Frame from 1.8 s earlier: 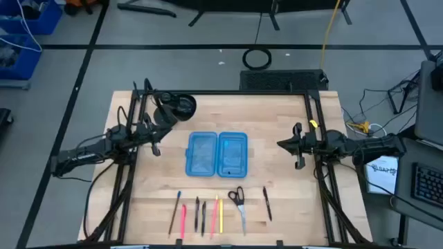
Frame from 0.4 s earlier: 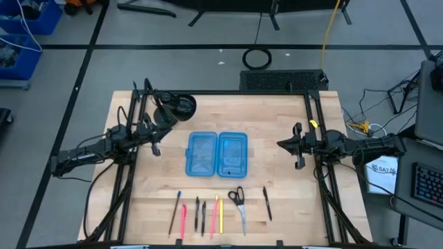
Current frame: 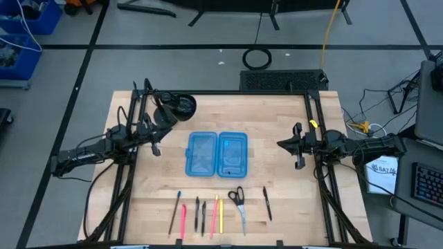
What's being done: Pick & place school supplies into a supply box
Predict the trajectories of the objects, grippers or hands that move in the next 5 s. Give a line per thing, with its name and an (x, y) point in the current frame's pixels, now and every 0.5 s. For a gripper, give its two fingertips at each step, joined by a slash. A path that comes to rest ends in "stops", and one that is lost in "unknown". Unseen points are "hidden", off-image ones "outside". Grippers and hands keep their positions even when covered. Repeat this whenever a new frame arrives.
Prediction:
robot's left gripper: (172, 127)/(172, 129) (172, 127)/(172, 129) (172, 127)/(172, 129) (171, 128)/(171, 130) (180, 154)/(181, 155) (170, 182)/(172, 183) (169, 188)/(180, 194) (175, 191)/(186, 197) (175, 193)/(182, 198) (177, 193)/(178, 194) (182, 189)/(183, 190)

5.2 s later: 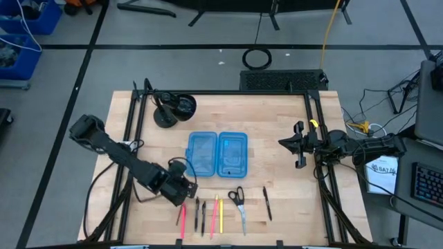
brown pencil with blue eraser: (183, 203) (211, 171) (229, 156) (228, 153) (226, 153) (225, 154) (224, 156) stops
robot's left gripper: (189, 183)/(190, 183) (217, 148)/(217, 148) (232, 139)/(233, 139) (231, 136)/(231, 136) (227, 135)/(228, 135) (227, 140)/(228, 140) (228, 143)/(229, 143) (228, 141)/(233, 143) (227, 134)/(229, 137) (185, 149)/(185, 149) (186, 156)/(186, 156)

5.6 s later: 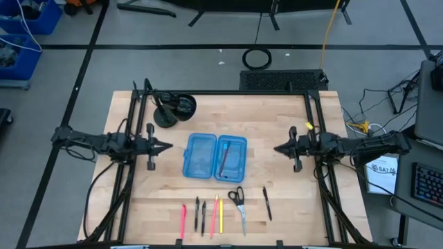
black-handled scissors: (239, 206) (239, 206) (239, 206) (239, 206) (239, 206) (240, 206) (242, 206) (249, 207) (256, 208) (248, 205) (233, 175)
robot's left gripper: (173, 145)/(173, 145) (173, 137)/(174, 139) (172, 134)/(172, 136) (170, 132)/(171, 134) (170, 132)/(171, 134) (170, 132)/(171, 134) (170, 132)/(171, 134) (171, 133)/(172, 135) stops
robot's right gripper: (274, 149)/(274, 149) (250, 154)/(250, 154) (236, 173)/(236, 173) (231, 190)/(233, 189) (234, 195)/(240, 193) (233, 194)/(239, 192) (238, 196)/(244, 193) (258, 195)/(263, 193) (254, 195)/(256, 194) (241, 193)/(243, 192) (230, 157)/(231, 157)

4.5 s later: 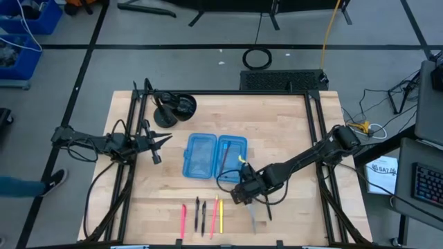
black-handled scissors: (248, 205) (233, 175) (235, 167) (236, 159) stops
robot's right gripper: (241, 193)/(243, 192) (230, 157)/(231, 157) (232, 139)/(232, 139) (234, 143)/(234, 143) (235, 144)/(236, 144) (236, 144)/(237, 144) (232, 146)/(237, 145) (238, 134)/(239, 133) (237, 162)/(237, 162) (254, 151)/(254, 151) (258, 153)/(258, 153)

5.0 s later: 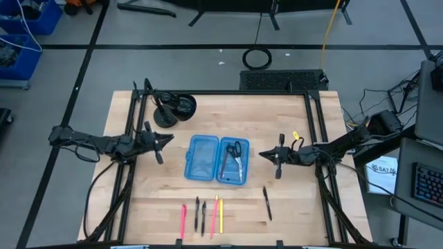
pink highlighter: (183, 221) (183, 221) (183, 221) (183, 221) hidden (183, 221) hidden hidden (192, 204) (215, 182) (230, 159)
robot's left gripper: (173, 134)/(174, 136) (176, 144)/(177, 144) (173, 195)/(173, 195) (170, 212)/(181, 216) (182, 222)/(193, 227) (177, 224)/(187, 227) (177, 224)/(185, 226) (183, 221)/(184, 221) (189, 212)/(190, 212) (214, 184)/(215, 184) (229, 157)/(229, 157)
robot's right gripper: (258, 153)/(258, 153) (262, 157)/(262, 157) (262, 159)/(262, 159) (263, 163)/(263, 163) stops

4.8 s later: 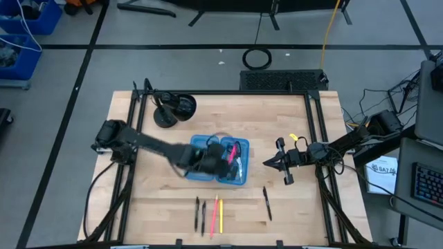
pink highlighter: (230, 160) (228, 158) (226, 158) (225, 158) (229, 166) stops
robot's left gripper: (229, 163)/(230, 164) (230, 160)/(231, 160) (225, 161)/(227, 162) (225, 161)/(227, 161) (229, 159)/(232, 160) (209, 145)/(211, 149) (198, 153)/(199, 153) (187, 161)/(187, 161) (188, 160)/(188, 160) (188, 155)/(188, 156) (188, 154)/(188, 156)
robot's right gripper: (264, 164)/(264, 164) (263, 164)/(263, 164) (263, 164)/(263, 164) (263, 164)/(263, 164) (263, 164)/(263, 164) (264, 167)/(264, 167) (266, 171)/(266, 171) (264, 164)/(264, 164) (247, 147)/(247, 147) (236, 161)/(236, 161) (230, 170)/(228, 164)

